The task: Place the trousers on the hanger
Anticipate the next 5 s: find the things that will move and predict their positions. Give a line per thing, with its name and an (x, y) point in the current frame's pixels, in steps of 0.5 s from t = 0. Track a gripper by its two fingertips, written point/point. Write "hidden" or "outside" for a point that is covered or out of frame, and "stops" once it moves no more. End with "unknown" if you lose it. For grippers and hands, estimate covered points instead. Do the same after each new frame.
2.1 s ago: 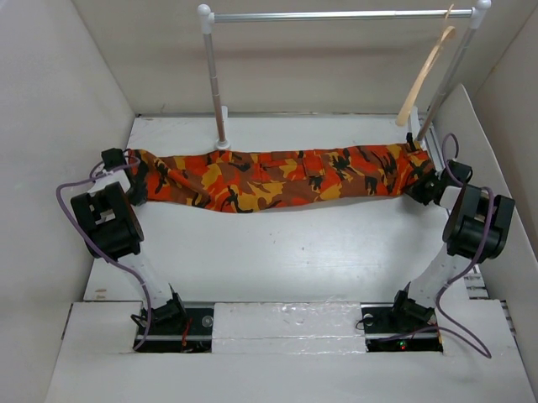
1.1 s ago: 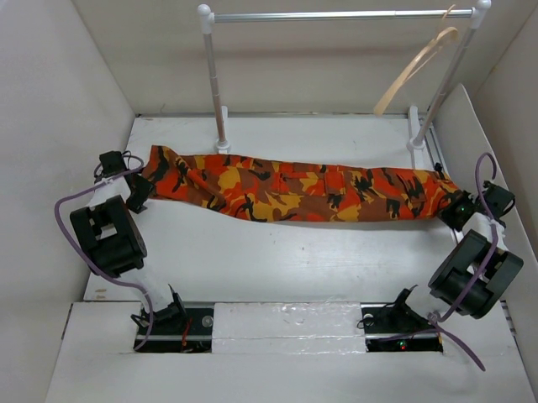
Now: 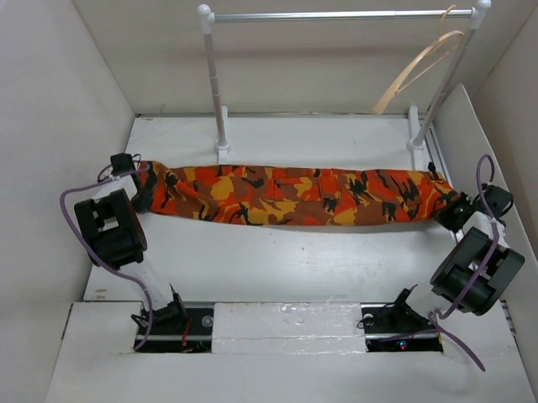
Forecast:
orange camouflage trousers: (296, 196) (295, 212) (291, 212) (291, 212) (317, 208) (346, 205) (329, 206) (287, 217) (284, 221) (273, 224) (257, 225)
robot's left gripper: (146, 211)/(147, 209) (140, 232)/(143, 228) (145, 213)/(150, 206) (220, 214)/(226, 211) (232, 234)/(238, 232) (307, 238)/(313, 238) (246, 169)/(252, 166) (162, 174)/(167, 169) (234, 188)/(239, 185) (208, 216)/(212, 213) (201, 190)/(203, 187)
robot's right gripper: (434, 215)/(434, 215) (433, 209)/(447, 228) (435, 211)/(451, 232) (440, 215)/(440, 216) (458, 169)/(458, 169) (477, 108)/(477, 108) (345, 101)/(345, 101) (204, 197)/(218, 185) (298, 177)/(298, 177) (350, 247)/(350, 247) (335, 239)/(335, 239)

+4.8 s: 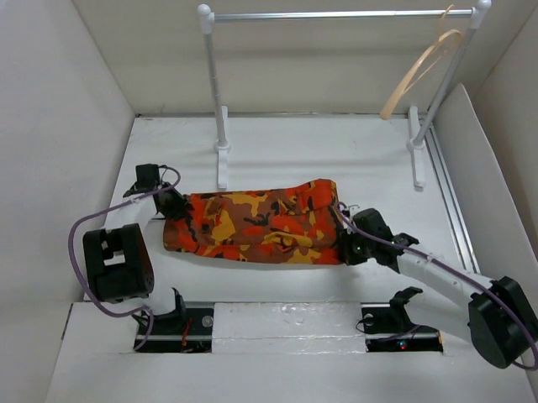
wooden hanger: (423, 67) (421, 67) (422, 70) (423, 69) (420, 67) (413, 65) (422, 67) (418, 64) (407, 79) (370, 145) (360, 165)
robot's left gripper: (190, 212)/(193, 208) (246, 190)/(248, 189) (254, 195)/(255, 195) (261, 185)/(264, 185) (257, 195)/(261, 195) (257, 201)/(260, 200) (260, 204)/(264, 203) (261, 205)/(266, 204) (284, 155)/(295, 154) (332, 140)/(345, 141) (344, 153)/(357, 152)
robot's right gripper: (339, 259)/(339, 259) (331, 224)/(331, 224) (333, 183)/(345, 178) (445, 63)/(474, 58) (404, 81)/(420, 79) (386, 83)/(396, 81) (380, 89)/(389, 87) (381, 83)/(385, 81) (372, 106)/(376, 103) (344, 176)/(348, 172) (336, 201)/(339, 196)

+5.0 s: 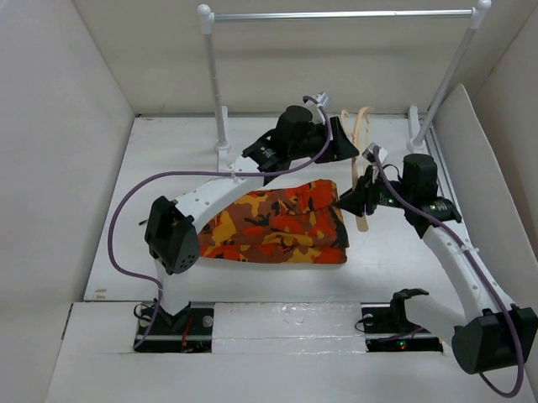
orange camouflage trousers: (258, 225) (258, 225) (258, 225) (258, 225) (258, 225) (258, 225) (275, 222) (288, 215) (313, 209) (318, 210) (317, 211)
wooden hanger: (360, 166) (355, 175) (344, 199) (343, 219) (342, 220) (340, 218) (338, 216) (324, 217) (305, 222) (307, 221) (308, 219)
robot's left gripper: (345, 154)/(358, 152) (353, 165)/(357, 165) (342, 198)/(344, 197) (341, 218)/(343, 217) (336, 216)/(338, 215) (333, 216)/(335, 215) (329, 215)/(332, 214) (314, 216)/(317, 215) (298, 218)/(301, 218) (304, 216)/(307, 216) (307, 212)/(310, 212)
robot's right gripper: (335, 202)/(338, 197) (326, 211)/(330, 206) (337, 222)/(354, 208) (351, 216)/(351, 216) (338, 222)/(345, 219) (334, 228)/(335, 227) (353, 215)/(353, 215) (366, 208)/(366, 208) (386, 191)/(388, 193) (370, 204)/(381, 205) (367, 233)/(367, 233)

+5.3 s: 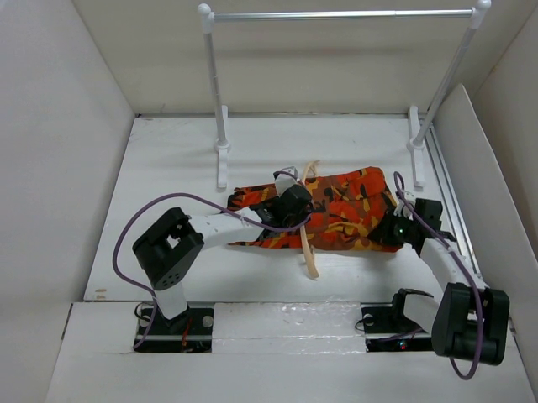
orange camouflage trousers: (317, 212) (317, 212) (318, 210) (312, 195) (307, 183) (308, 161) (361, 127) (389, 101) (401, 105) (405, 109) (403, 110)
wooden hanger: (309, 217) (312, 213) (314, 203) (313, 181) (312, 163) (323, 135) (374, 93) (411, 68) (425, 70) stops
robot's left gripper: (303, 212)/(306, 211) (307, 209)/(310, 208) (314, 190)/(318, 190) (311, 177)/(315, 177) (311, 153)/(318, 151) (275, 99)/(309, 91) (243, 141)/(277, 135) (248, 193)/(281, 190) (249, 197)/(282, 193) (249, 199)/(282, 194) (254, 172)/(288, 168)
robot's right gripper: (367, 236)/(368, 236) (351, 209)/(364, 203) (309, 219)/(318, 208) (291, 207)/(296, 200) (293, 186)/(293, 186) (296, 154)/(296, 154) (362, 92)/(362, 92) (392, 68)/(392, 68) (406, 62)/(406, 62) (417, 70)/(420, 77) (447, 68)/(467, 75)

